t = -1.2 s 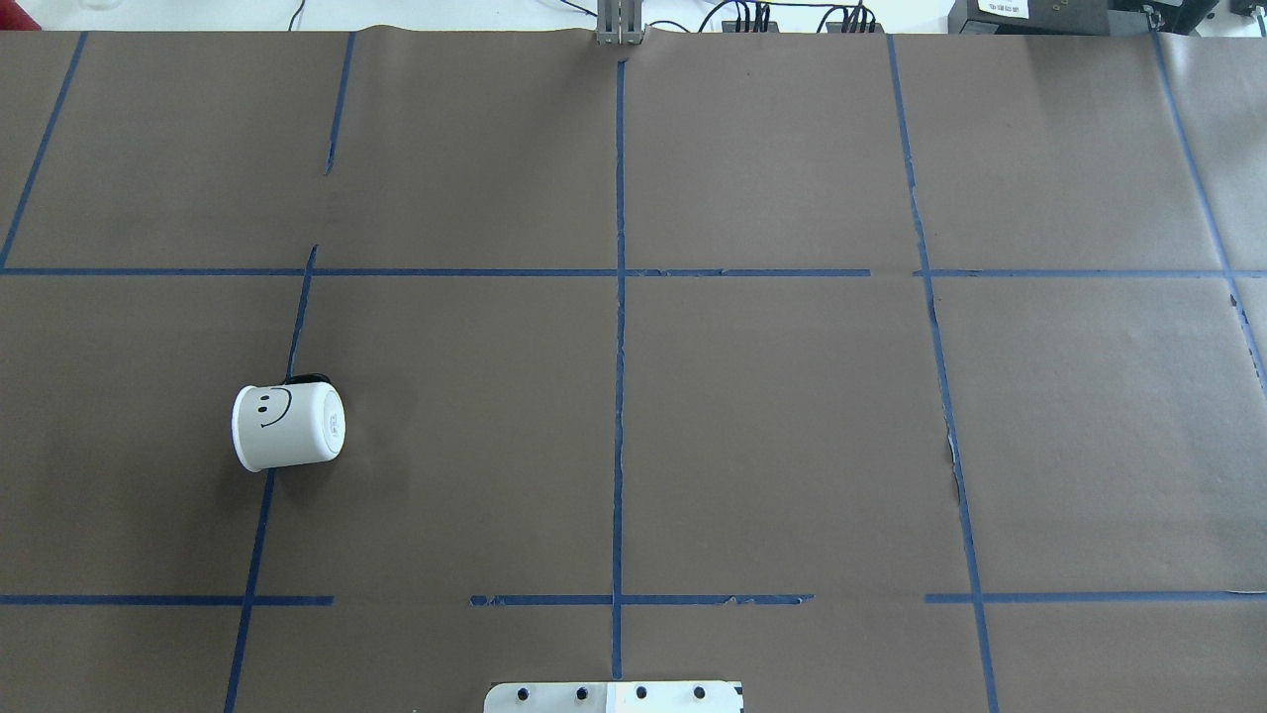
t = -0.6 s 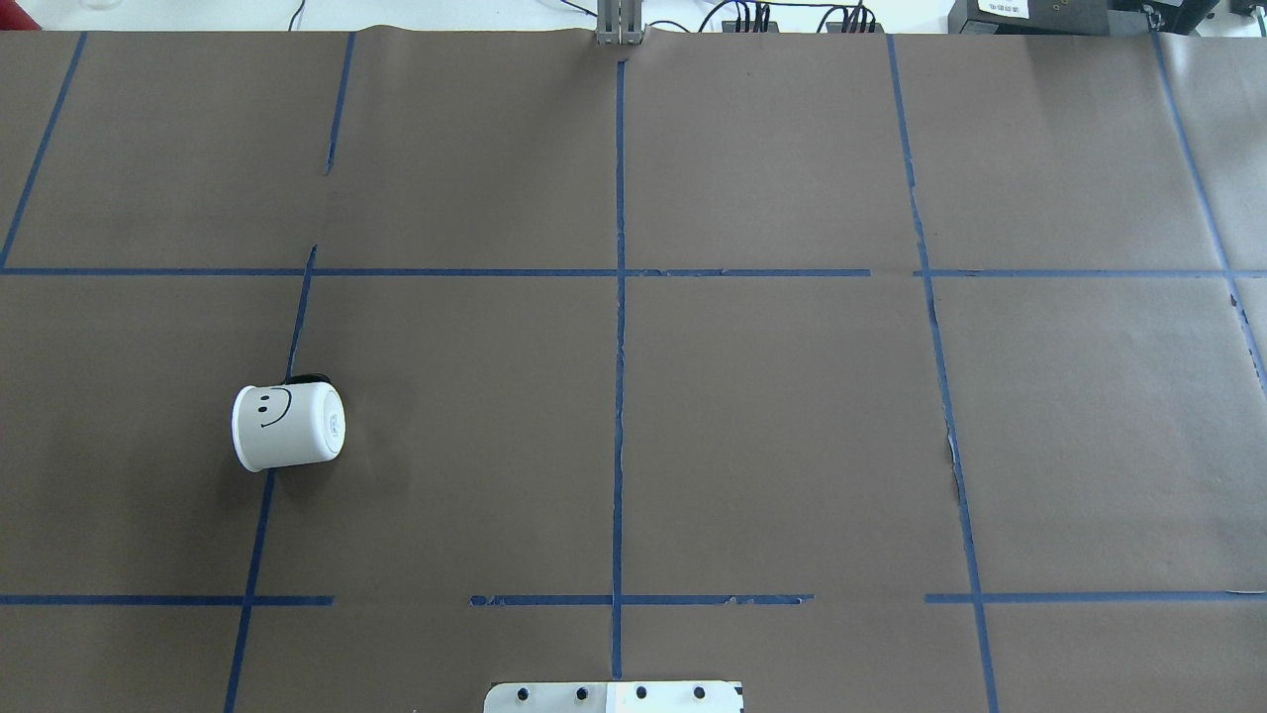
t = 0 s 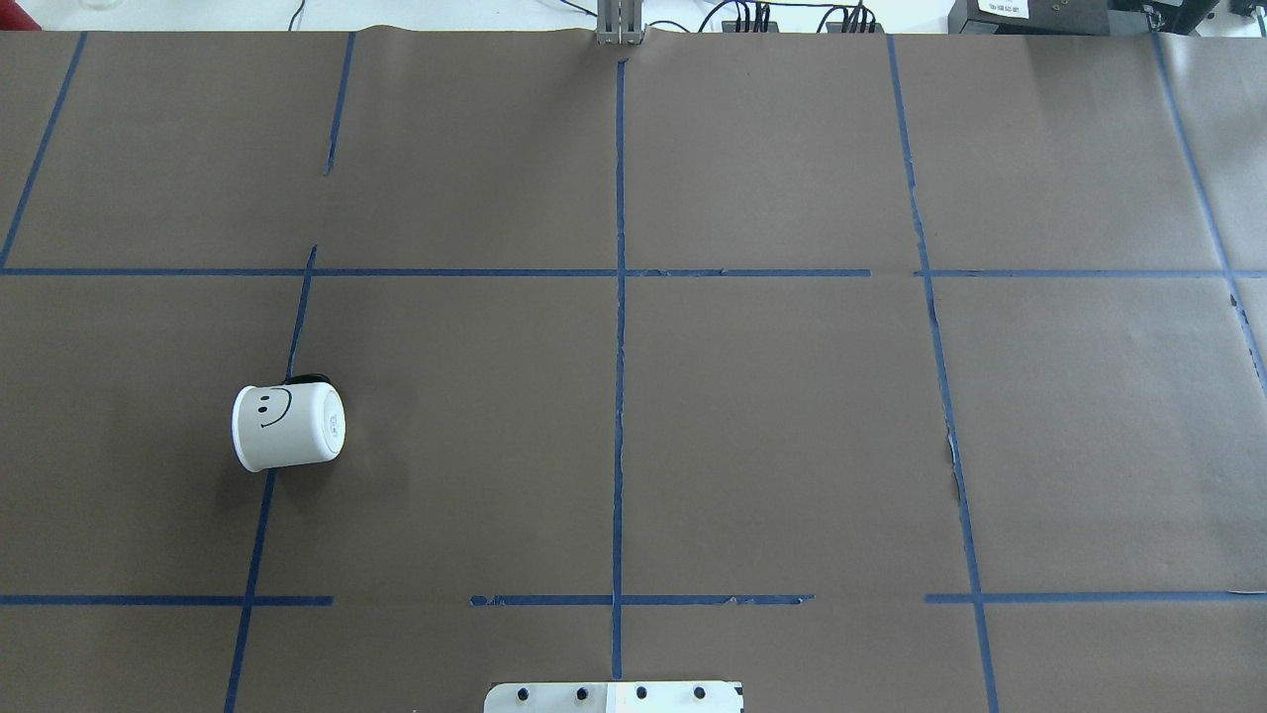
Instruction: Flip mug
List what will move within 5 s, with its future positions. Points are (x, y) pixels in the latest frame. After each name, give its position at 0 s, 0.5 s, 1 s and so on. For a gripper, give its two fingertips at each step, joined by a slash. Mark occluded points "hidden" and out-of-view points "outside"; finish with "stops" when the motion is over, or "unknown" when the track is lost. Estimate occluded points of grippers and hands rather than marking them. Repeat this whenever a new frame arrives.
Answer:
white smiley mug: (289, 424) (289, 424) (289, 424) (289, 424) (289, 424) (296, 423) (318, 420) (339, 416) (417, 372) (496, 325) (533, 296)
robot's left gripper: outside outside/(26, 270) (81, 367)/(136, 354) (168, 400)/(209, 366) (230, 385)/(255, 346) (250, 393)/(272, 356) (276, 391)/(287, 370) (322, 391)/(324, 389) (395, 350)/(398, 347) (514, 281)/(517, 277) (551, 251)/(556, 247)

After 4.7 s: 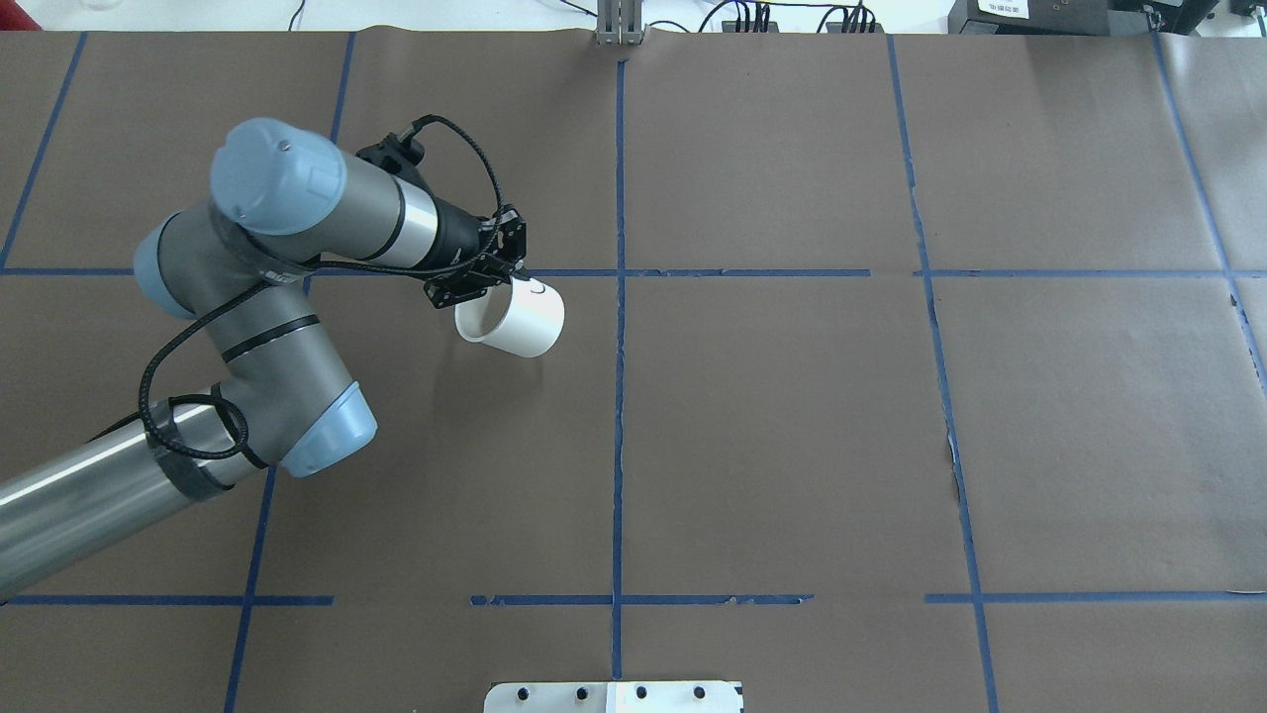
white smiley mug: (511, 315) (545, 298) (583, 338) (593, 353) (603, 368) (610, 378) stops
robot's left gripper: (534, 264)/(538, 261) (561, 264)/(566, 261) (599, 306)/(604, 303) (622, 349)/(628, 345) (612, 373)/(669, 342) (511, 322)/(596, 296) (214, 206)/(303, 216) outside outside outside outside

